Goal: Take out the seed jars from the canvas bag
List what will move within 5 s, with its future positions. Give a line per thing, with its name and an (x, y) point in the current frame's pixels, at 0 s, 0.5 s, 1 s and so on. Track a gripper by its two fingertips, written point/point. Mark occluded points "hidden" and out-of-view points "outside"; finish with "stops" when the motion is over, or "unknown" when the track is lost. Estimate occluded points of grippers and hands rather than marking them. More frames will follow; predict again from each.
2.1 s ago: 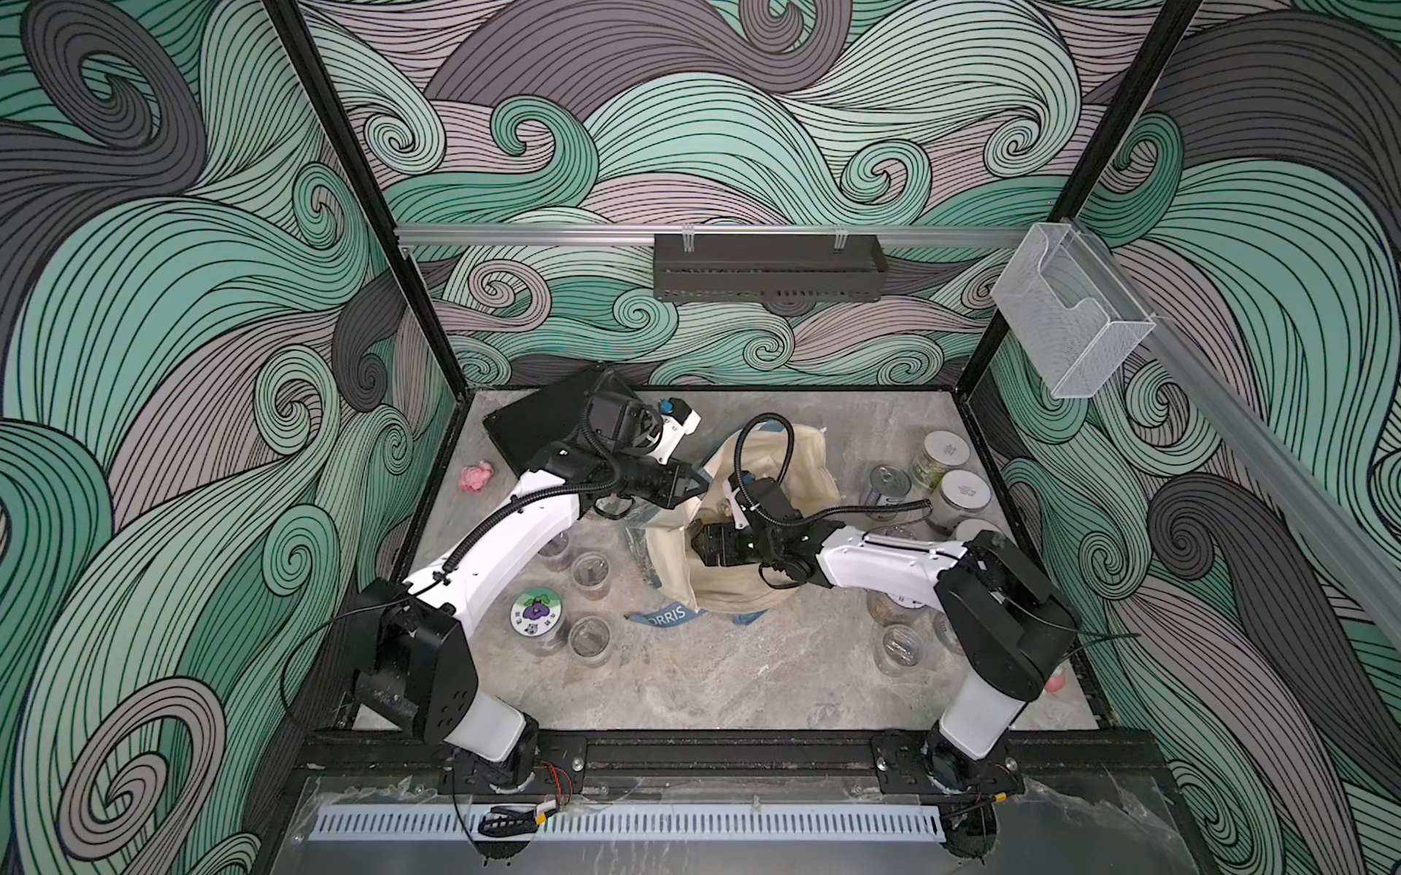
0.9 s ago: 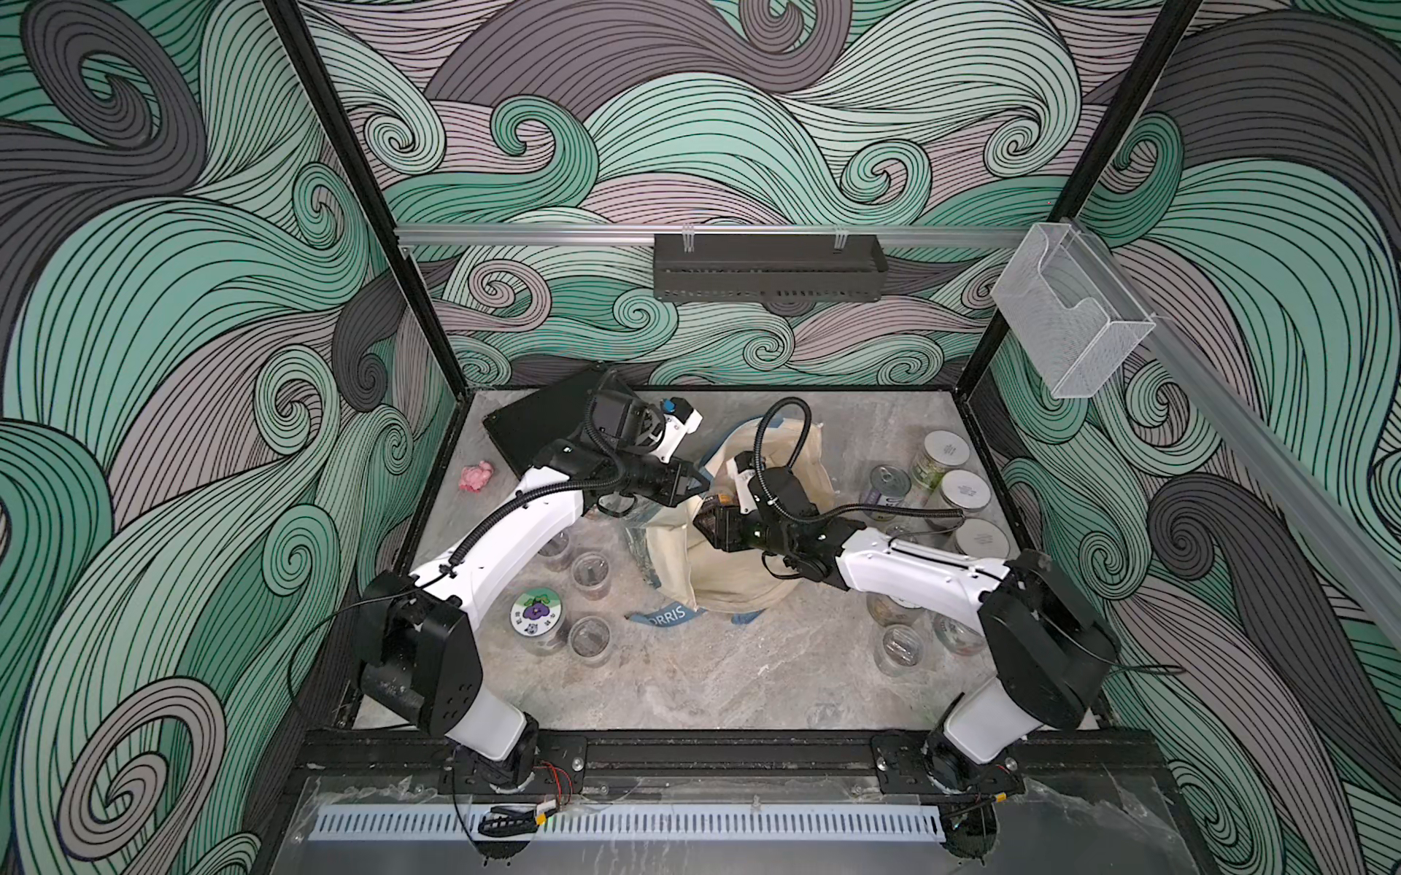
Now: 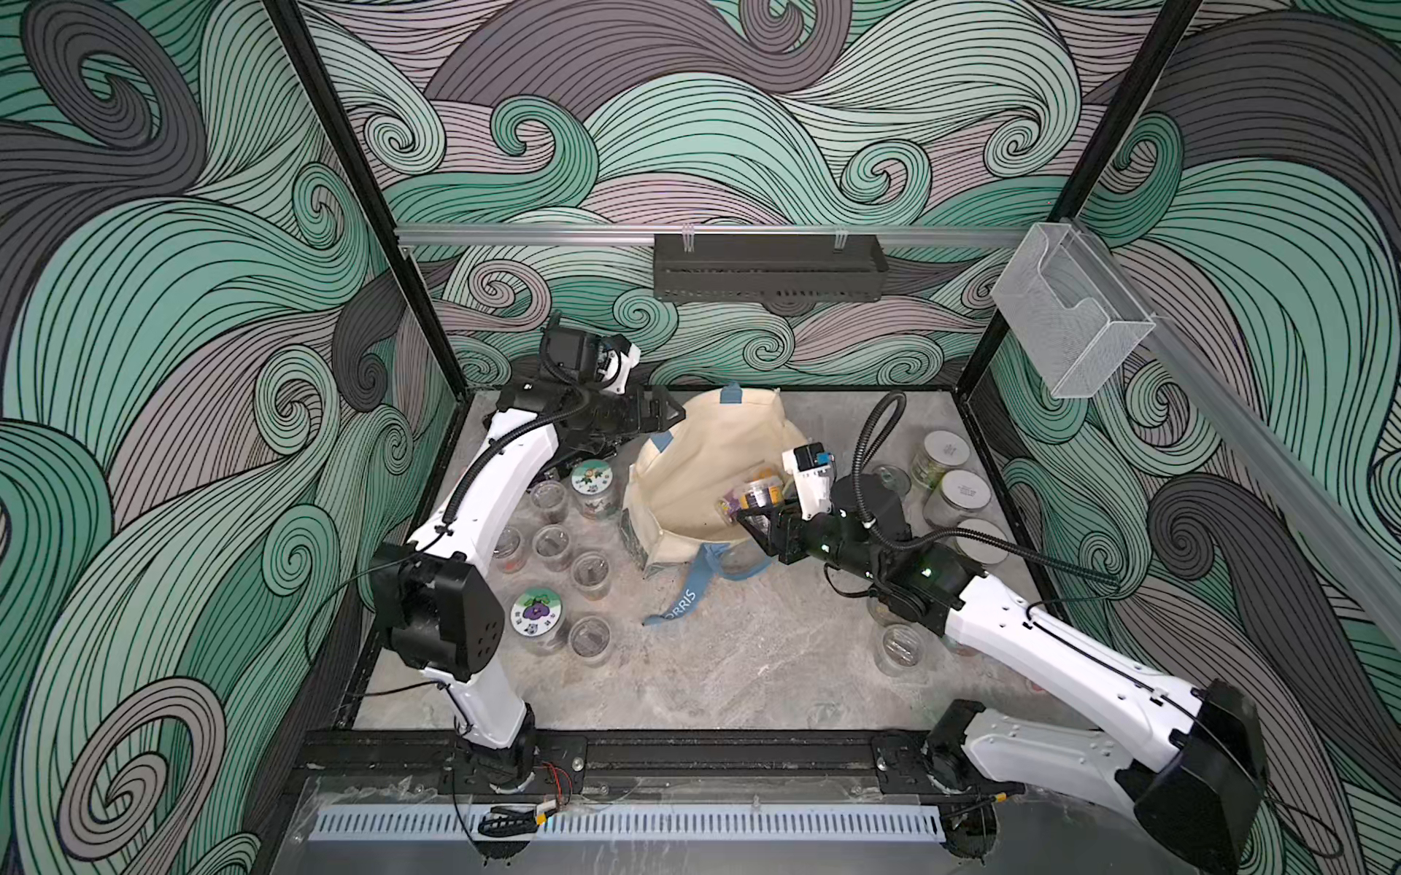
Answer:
seed jar with reddish label: (749, 501) (751, 514) (757, 529) (757, 531) (757, 532) (751, 562) hidden hidden hidden (849, 540) (849, 540)
robot's left gripper: (640, 423)/(684, 415) (688, 464)/(725, 465) (739, 523)/(771, 520) (754, 531)/(775, 527) (754, 532)/(776, 528) (743, 558)/(777, 570) (824, 546)/(859, 571) (827, 523)/(859, 544) (832, 519)/(865, 536) (839, 523)/(889, 547) (841, 449)/(902, 477)
robot's right gripper: (743, 514)/(766, 507) (743, 539)/(762, 522) (742, 550)/(758, 531) (742, 550)/(758, 532) (744, 551)/(780, 518) (857, 520)/(917, 515) (924, 515)/(990, 526) stops

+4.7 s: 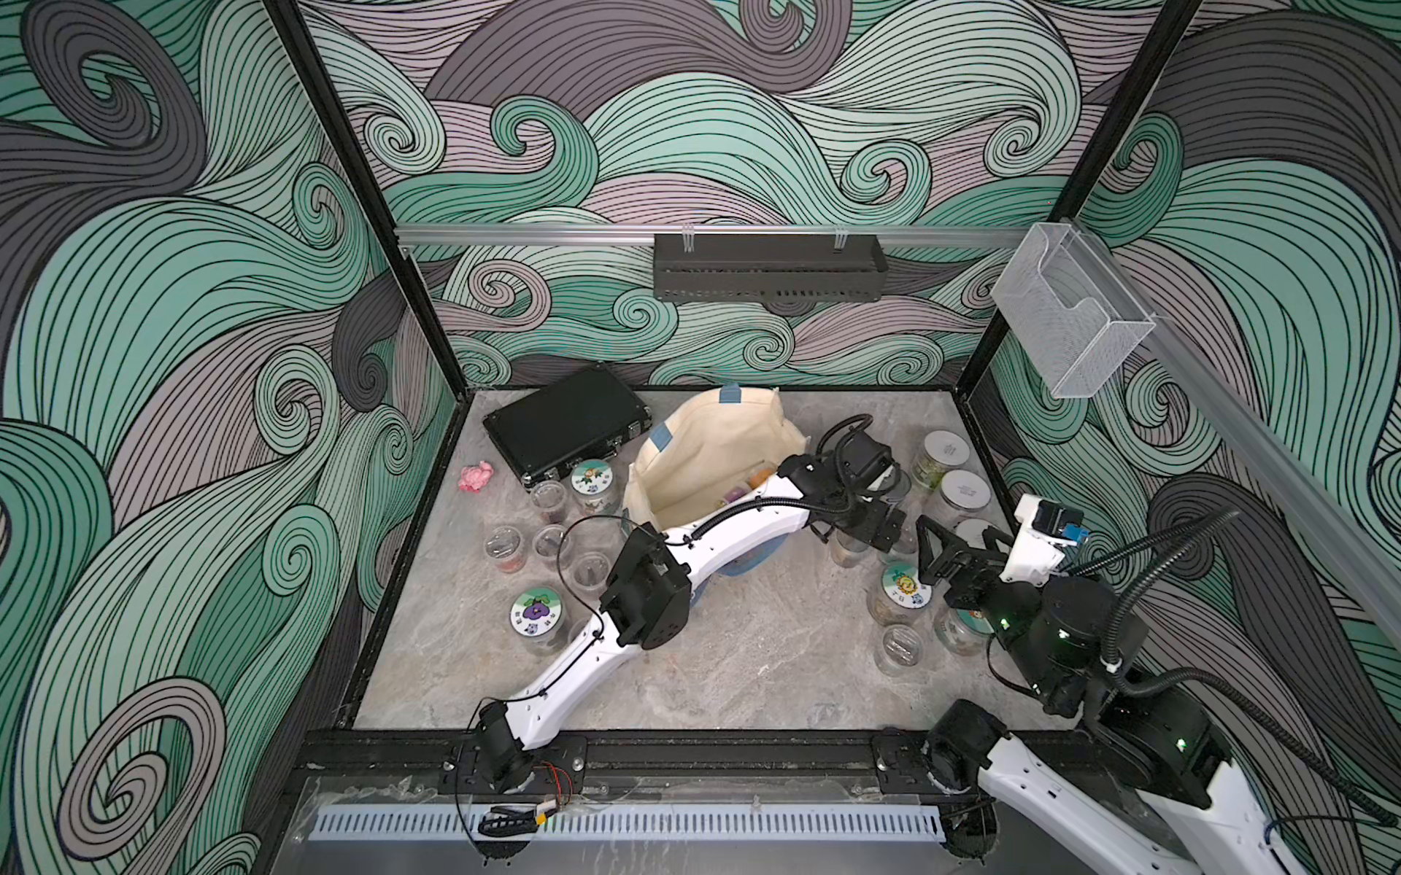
cream canvas bag with blue handles: (716, 483) (716, 483) (716, 483) (718, 487) (730, 513) (736, 536) stops
robot's left gripper: (847, 514)/(900, 537) (795, 412)/(857, 441) (652, 403)/(707, 424) (665, 431)/(690, 438) (715, 486)/(719, 488) (725, 500)/(728, 503) (731, 506)/(735, 508) stops
robot's right gripper: (919, 519)/(982, 529) (918, 518)/(979, 527) (866, 519)/(925, 520) (817, 531)/(872, 527) (786, 539)/(829, 531) (743, 551)/(774, 547) (734, 541)/(763, 549) (725, 521)/(749, 542) (723, 505)/(741, 533) (722, 493)/(735, 521) (730, 502)/(742, 521)

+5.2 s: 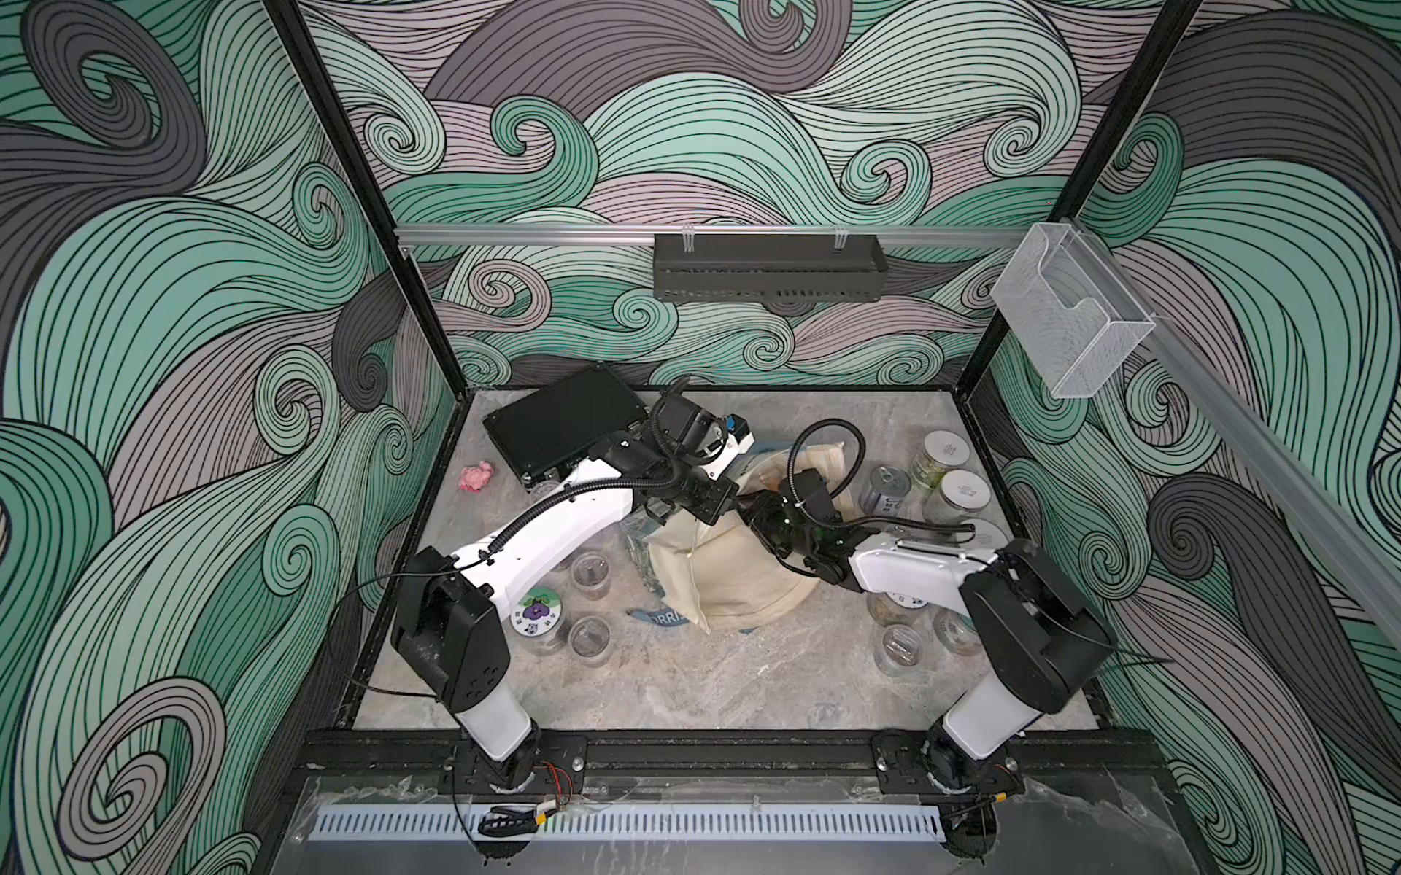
cream canvas bag with blue handles: (740, 540) (720, 494) (717, 490) stops
seed jar with purple label: hidden (776, 493) (791, 508) (785, 523) (778, 532) (771, 541) hidden hidden hidden hidden (856, 610)
robot's left gripper: (730, 501)/(734, 503) (676, 459)/(696, 458) (671, 439)/(710, 440) (721, 496)/(759, 510) (751, 527)/(786, 542) (765, 535)/(792, 547) (769, 540)/(793, 549) (784, 554)/(813, 572) (830, 601)/(861, 627) (846, 589)/(886, 620) (845, 553)/(899, 595)
robot's right gripper: (737, 503)/(751, 521) (759, 506)/(779, 508) (780, 529)/(804, 517) (768, 547)/(790, 530) (755, 562)/(776, 541) (753, 562)/(773, 541) (753, 564)/(796, 528) (897, 522)/(962, 521) (923, 523)/(989, 531) stops

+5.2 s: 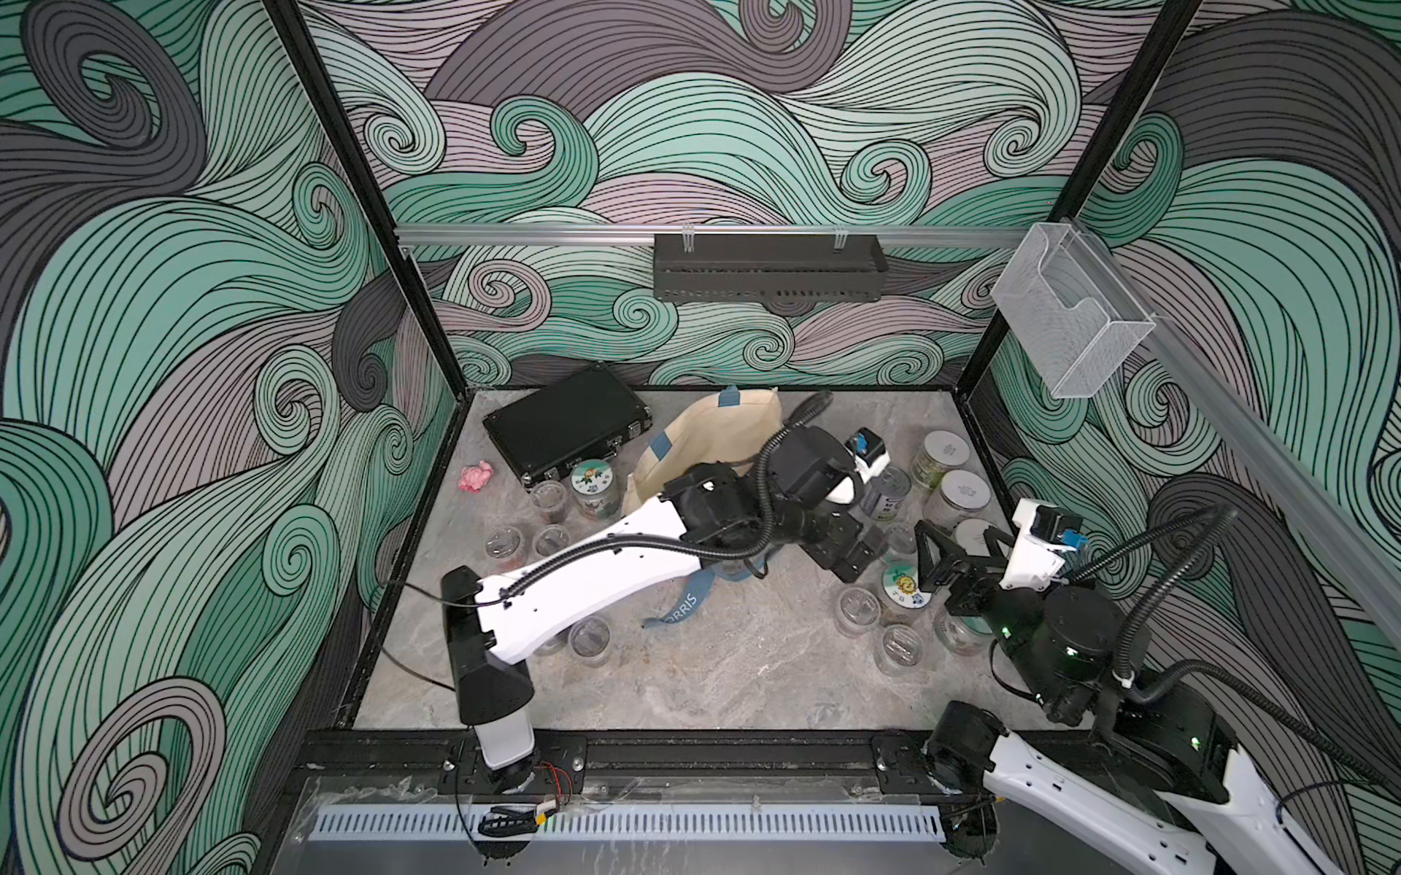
cream canvas bag with blue handles: (714, 483) (714, 483) (718, 496) (725, 516) (733, 537) (736, 545) (733, 538) (731, 529) stops
robot's left gripper: (823, 496)/(880, 544) (652, 415)/(708, 442) (666, 424)/(697, 431) (721, 488)/(724, 489) (725, 493)/(728, 495) (723, 492)/(726, 494) (720, 486)/(723, 488) stops
robot's right gripper: (917, 524)/(982, 529) (845, 529)/(908, 522) (791, 538)/(848, 525) (764, 530)/(813, 522) (741, 527)/(772, 526) (737, 521)/(771, 514) (741, 510)/(783, 500) (746, 501)/(788, 492) (739, 496)/(776, 488) stops

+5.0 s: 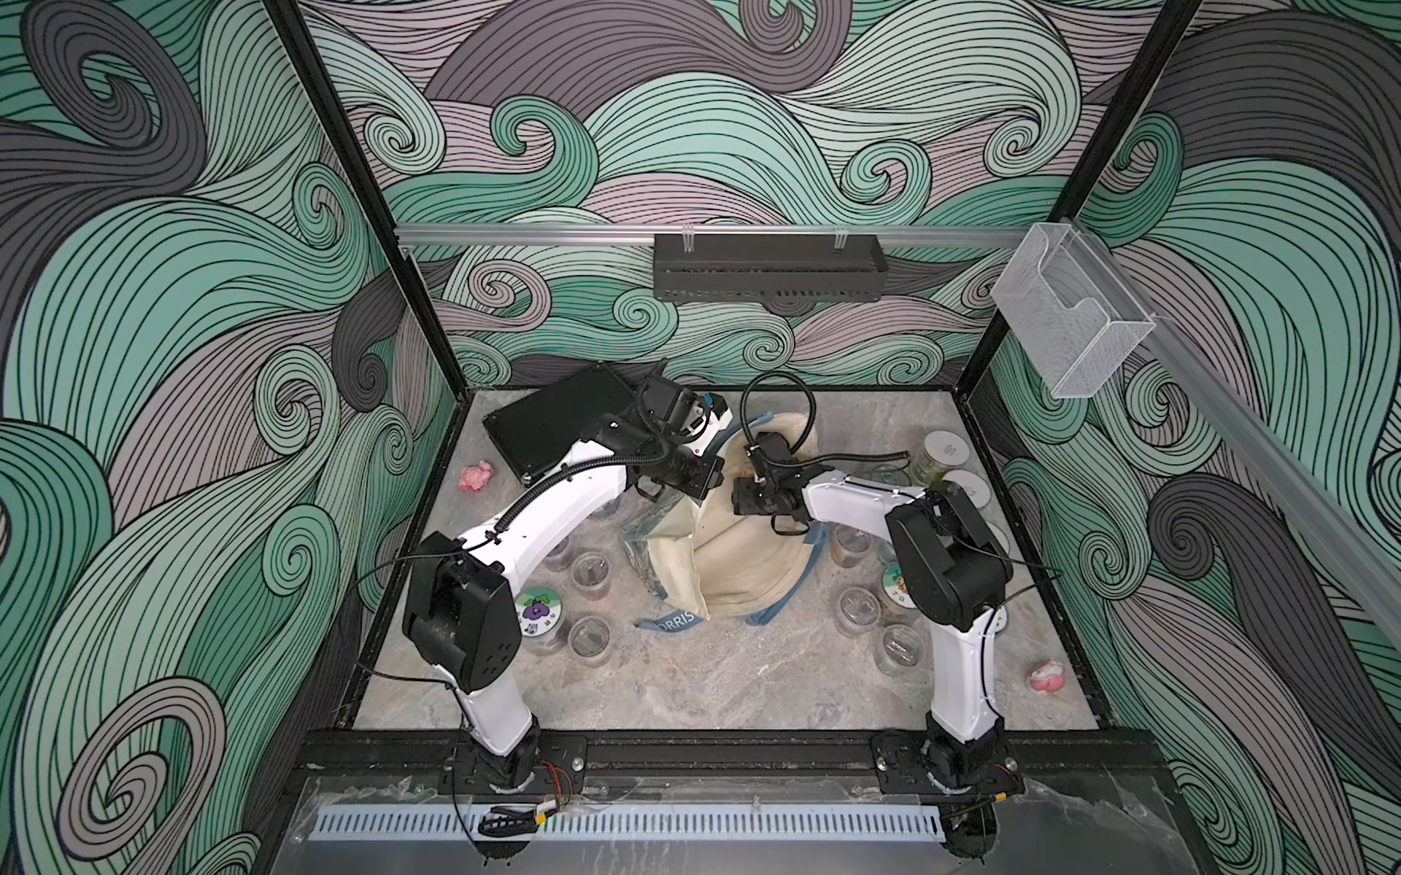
cream canvas bag with blue handles: (729, 521) (728, 516) (729, 503) (736, 455) (720, 402) stops
seed jar with orange label: hidden hidden (773, 459) (805, 453) (819, 463) (822, 473) (799, 492) (753, 523) (751, 532) (751, 532) (740, 538)
robot's left gripper: (716, 479)/(720, 481) (717, 480)/(720, 481) (705, 467)/(709, 467) (721, 412)/(724, 411) (661, 386)/(667, 377) (642, 403)/(671, 365) (663, 436)/(697, 412) (723, 501)/(752, 491) (741, 527)/(768, 519) stops
robot's right gripper: (737, 496)/(769, 497) (744, 492)/(768, 494) (747, 480)/(770, 480) (785, 473)/(809, 469) (797, 485)/(821, 481) (801, 494)/(825, 489) (782, 518)/(803, 506) (743, 554)/(761, 534) (741, 560)/(758, 539) (739, 561)/(757, 540) (745, 556)/(787, 520)

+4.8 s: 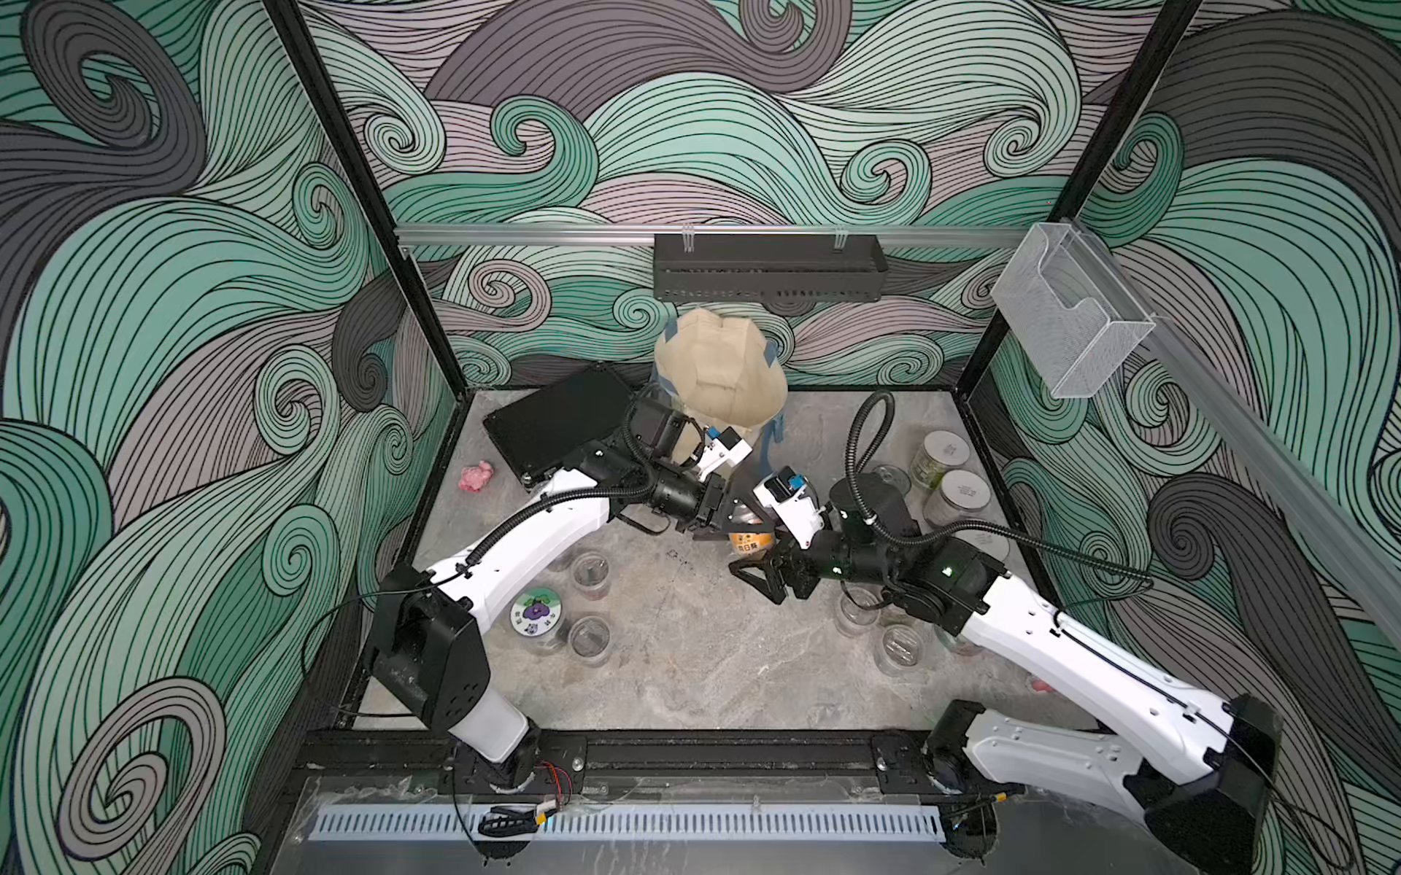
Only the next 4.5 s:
seed jar with orange label: (751, 532) (725, 547) hidden hidden hidden hidden (628, 534) stops
robot's left gripper: (752, 537)/(771, 530) (717, 539)/(748, 542) (652, 562)/(689, 567) (622, 543)/(659, 541) (612, 537)/(647, 531) (604, 540)/(655, 530) (577, 498)/(635, 485) (481, 523)/(546, 504) (504, 533)/(567, 521) (495, 533)/(554, 522)
robot's right gripper: (734, 566)/(765, 530) (791, 550)/(844, 529) (804, 550)/(860, 537) (800, 551)/(855, 538) (796, 551)/(851, 538) (796, 550)/(851, 538) (807, 547)/(863, 533) (881, 532)/(947, 520) (877, 502)/(942, 501) (876, 493)/(934, 495)

